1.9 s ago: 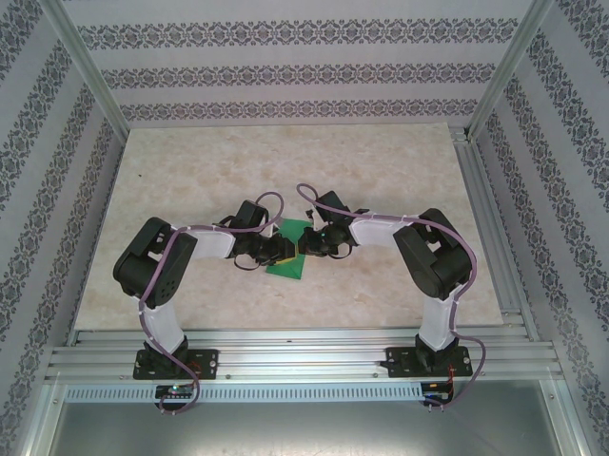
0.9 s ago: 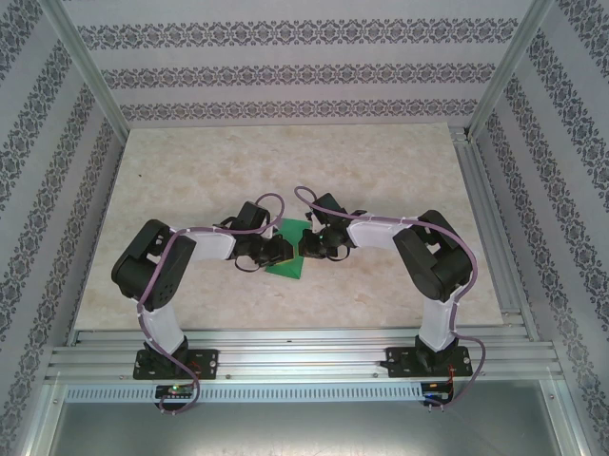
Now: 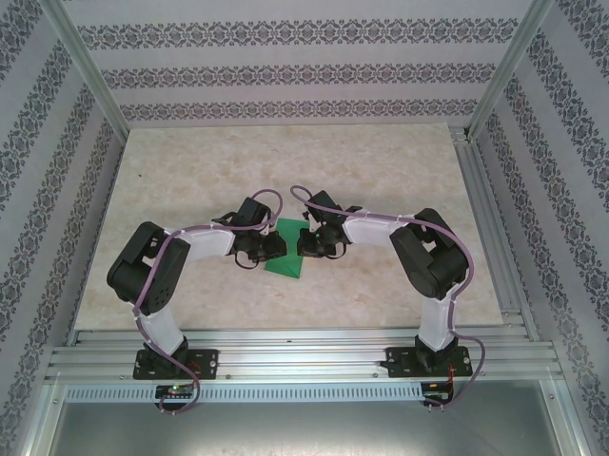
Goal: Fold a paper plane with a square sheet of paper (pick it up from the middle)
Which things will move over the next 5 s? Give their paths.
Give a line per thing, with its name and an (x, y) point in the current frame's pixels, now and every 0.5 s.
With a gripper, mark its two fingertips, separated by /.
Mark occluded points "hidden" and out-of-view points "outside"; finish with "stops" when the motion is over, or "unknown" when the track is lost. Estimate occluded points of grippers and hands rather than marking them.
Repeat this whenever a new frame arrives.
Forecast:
robot's left gripper: (280, 255)/(285, 254) (280, 256)/(283, 255) (280, 256)/(282, 255) (280, 256)/(282, 255) (280, 256)/(282, 255) (280, 256)/(281, 255) (280, 256)/(281, 255) (280, 256)/(282, 255) (280, 256)/(282, 255) (285, 262)/(289, 261) (289, 271)/(290, 271)
robot's right gripper: (300, 255)/(301, 255) (291, 251)/(293, 251) (286, 272)/(288, 272) (291, 277)/(293, 277) (292, 279)/(294, 279) (291, 278)/(293, 279) (292, 281)/(294, 281) (285, 266)/(287, 267) (294, 279)/(296, 279) stops

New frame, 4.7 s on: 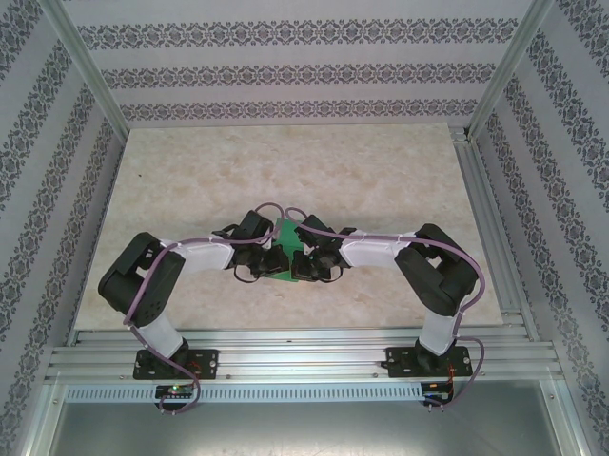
robot's left gripper: (286, 271)/(288, 270) (288, 271)/(289, 271) (288, 264)/(289, 264) (287, 266)/(288, 266) (279, 253)/(279, 252) (268, 238)/(269, 237) (264, 230)/(266, 229) (280, 251)/(281, 250) stops
robot's right gripper: (294, 279)/(296, 279) (295, 279)/(295, 279) (295, 279)/(295, 279) (295, 279)/(295, 279) (294, 279)/(294, 279) (294, 279)/(294, 279) (289, 263)/(294, 264) (290, 248)/(291, 248) (294, 264)/(295, 264) (288, 268)/(289, 269) (290, 277)/(291, 277)

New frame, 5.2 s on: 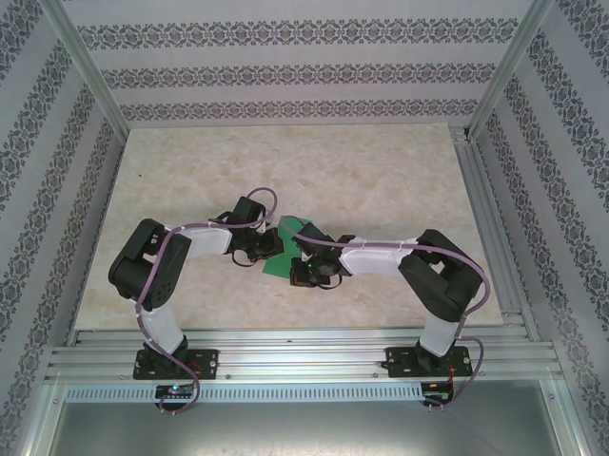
green folded paper: (288, 248) (288, 247) (289, 247) (290, 247) (291, 247) (291, 246) (291, 246) (273, 226) (241, 214) (251, 219) (274, 228)
robot's left gripper: (282, 252)/(283, 252) (280, 248)/(286, 245) (272, 248)/(283, 244) (275, 256)/(286, 251) (279, 253)/(287, 249) (281, 250)/(288, 247) (286, 248)/(287, 247) (270, 225)/(270, 225) (242, 208)/(242, 208) (272, 233)/(273, 234) (278, 239)/(288, 244)
robot's right gripper: (294, 284)/(295, 284) (296, 252)/(299, 253) (297, 245)/(300, 246) (301, 249)/(304, 249) (304, 248)/(306, 249) (304, 248)/(306, 248) (303, 247)/(306, 248) (321, 209)/(345, 217) (339, 217)/(369, 227) (357, 220)/(385, 234) (364, 223)/(392, 239)

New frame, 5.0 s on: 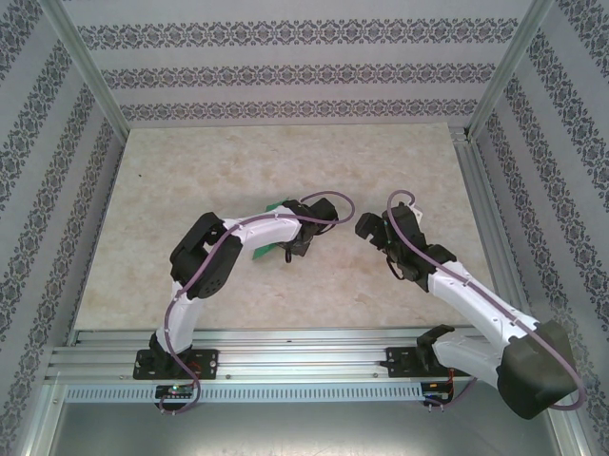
green folded paper: (274, 228) (274, 231) (275, 231) (275, 231) (285, 233) (286, 237) (288, 241) stops
robot's left gripper: (278, 239)/(288, 244) (295, 229)/(313, 234) (239, 243)/(257, 238) (236, 241)/(252, 235) (263, 240)/(271, 237) (280, 251)/(285, 250) (278, 254)/(283, 252) (279, 253)/(283, 252) (279, 238)/(286, 236) (278, 242)/(282, 241) (278, 242)/(282, 241)
robot's right gripper: (364, 223)/(392, 239) (348, 228)/(373, 242) (284, 244)/(304, 254) (278, 252)/(280, 255) (297, 255)/(297, 255) (301, 256)/(304, 257) (302, 260)/(306, 263) (301, 262)/(301, 262) (308, 268)/(308, 268) (307, 268)/(307, 268) (289, 250)/(289, 250)

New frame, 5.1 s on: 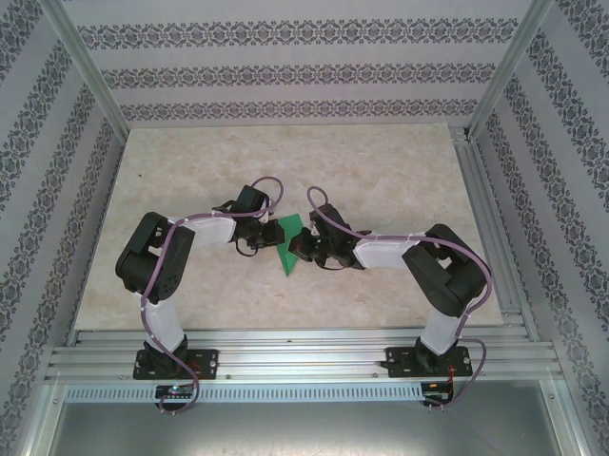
robot's left gripper: (278, 242)/(282, 241) (275, 236)/(280, 235) (276, 236)/(280, 235) (277, 236)/(280, 235) (277, 236)/(280, 235) (277, 236)/(280, 235) (277, 236)/(280, 235) (275, 235)/(281, 234) (268, 230)/(275, 228) (272, 238)/(277, 236) (275, 240)/(279, 239)

